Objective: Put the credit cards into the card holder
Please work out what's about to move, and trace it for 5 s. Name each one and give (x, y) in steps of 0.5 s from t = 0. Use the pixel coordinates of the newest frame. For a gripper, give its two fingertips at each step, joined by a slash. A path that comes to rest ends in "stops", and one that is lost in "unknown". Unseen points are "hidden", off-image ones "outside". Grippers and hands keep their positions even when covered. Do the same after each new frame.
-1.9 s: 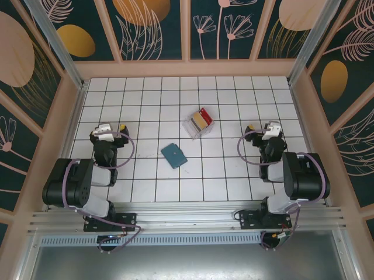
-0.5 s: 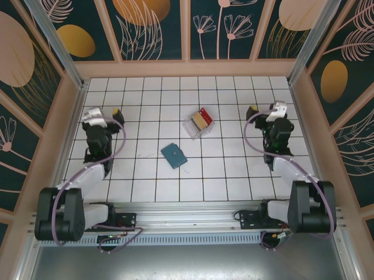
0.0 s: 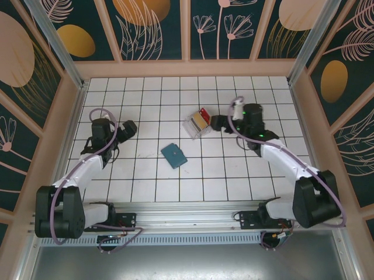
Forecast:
teal card holder wallet: (174, 156) (174, 156) (174, 156) (174, 156) (174, 157) (179, 153) (182, 150) (181, 148) (183, 148) (194, 154) (199, 158)
robot's left gripper: (117, 134)/(132, 125) (142, 151)/(158, 144) (140, 152)/(156, 144) (141, 151)/(157, 144) (146, 153)/(160, 146) (158, 153)/(170, 146) (170, 148)/(178, 141) (176, 142)/(177, 142) (174, 145)/(179, 140) (172, 150)/(180, 144) (172, 153)/(180, 148)
robot's right gripper: (212, 119)/(228, 119) (179, 152)/(191, 148) (170, 156)/(179, 151) (173, 153)/(177, 151) (175, 153)/(175, 152) (183, 146)/(183, 146) (183, 144)/(183, 144) (183, 142)/(183, 142) (197, 140)/(197, 140) (197, 139)/(197, 139) (204, 143)/(204, 143)

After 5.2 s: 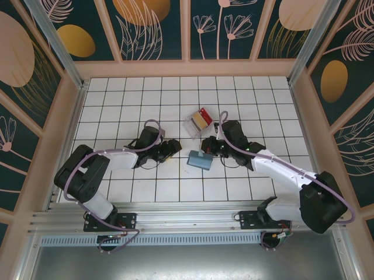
teal card holder wallet: (200, 160) (187, 158) (193, 157) (198, 156) (200, 156) (200, 155) (197, 153) (195, 154) (191, 155) (183, 155) (182, 155)
robot's left gripper: (173, 154)/(181, 148) (172, 152)/(180, 146) (172, 151)/(181, 146) (177, 153)/(184, 148) (185, 155)/(190, 151) (188, 150)/(188, 150) (183, 147)/(184, 147) (183, 148)/(183, 148) (180, 148)/(180, 148) (172, 147)/(172, 147) (170, 147)/(170, 147)
robot's right gripper: (201, 145)/(202, 145) (195, 141)/(195, 141) (218, 151)/(218, 151) (227, 155)/(227, 155) (226, 154)/(226, 155) (226, 155)/(226, 155) (226, 143)/(230, 145) (198, 151)/(204, 152) (184, 153)/(192, 155) (184, 155)/(192, 158) (185, 156)/(191, 158)

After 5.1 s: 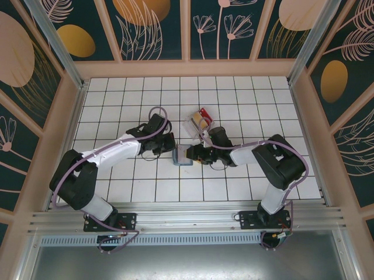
robot's left gripper: (173, 146)/(173, 146) (176, 146)/(177, 146) (174, 146)/(174, 146) (174, 146)/(175, 146) (177, 144)/(177, 144) (167, 151)/(171, 150) (149, 159)/(156, 157) (156, 157)/(162, 155) (157, 156)/(162, 153) (163, 155)/(164, 155) (167, 149)/(167, 149)
robot's right gripper: (185, 156)/(191, 158) (186, 155)/(192, 158) (195, 150)/(202, 153) (185, 155)/(189, 157) stops

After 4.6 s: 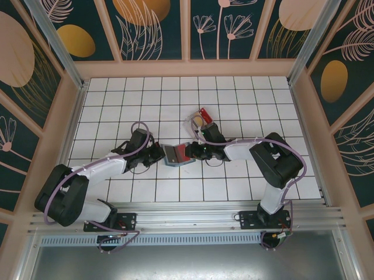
robot's left gripper: (164, 154)/(164, 154) (167, 148)/(168, 148) (171, 148)/(172, 147) (171, 148)/(171, 148) (170, 148)/(171, 147) (170, 148)/(171, 147) (165, 153)/(166, 153) (162, 156)/(162, 156) stops
robot's right gripper: (185, 154)/(188, 154) (183, 154)/(186, 155) (182, 155)/(185, 155) (182, 152)/(187, 153) (176, 149)/(181, 150) (176, 152)/(181, 152) (178, 148)/(184, 148) (179, 149)/(187, 149) (180, 149)/(187, 149) (181, 150)/(188, 150) (175, 152)/(182, 152)

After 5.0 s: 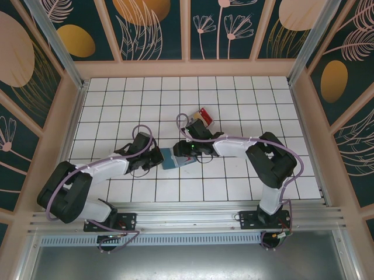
robot's left gripper: (161, 159)/(162, 159) (161, 160)/(161, 160) (161, 159)/(161, 159) (165, 150)/(165, 150) stops
robot's right gripper: (175, 152)/(182, 152) (167, 154)/(173, 154) (171, 153)/(179, 152) (174, 153)/(183, 153) (170, 152)/(178, 151) (170, 152)/(178, 152) (169, 153)/(178, 153) (169, 155)/(177, 154) stops

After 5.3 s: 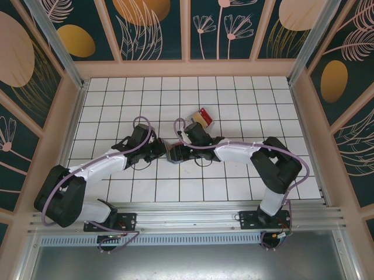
robot's left gripper: (165, 150)/(165, 150) (164, 151)/(165, 151) (165, 151)/(165, 150) (165, 150)/(165, 150) (165, 151)/(165, 151) (156, 158)/(159, 156) (145, 155)/(154, 151) (150, 133)/(159, 129) (171, 122)/(178, 118) (181, 129)/(187, 124) (183, 130)/(189, 126)
robot's right gripper: (172, 155)/(179, 154) (178, 153)/(186, 153) (170, 157)/(178, 155) (169, 156)/(177, 154) (172, 153)/(180, 152) (182, 154)/(191, 153) (185, 151)/(194, 150) (189, 136)/(197, 136) (208, 113)/(216, 115) (207, 114)/(217, 115) (207, 116)/(217, 116)

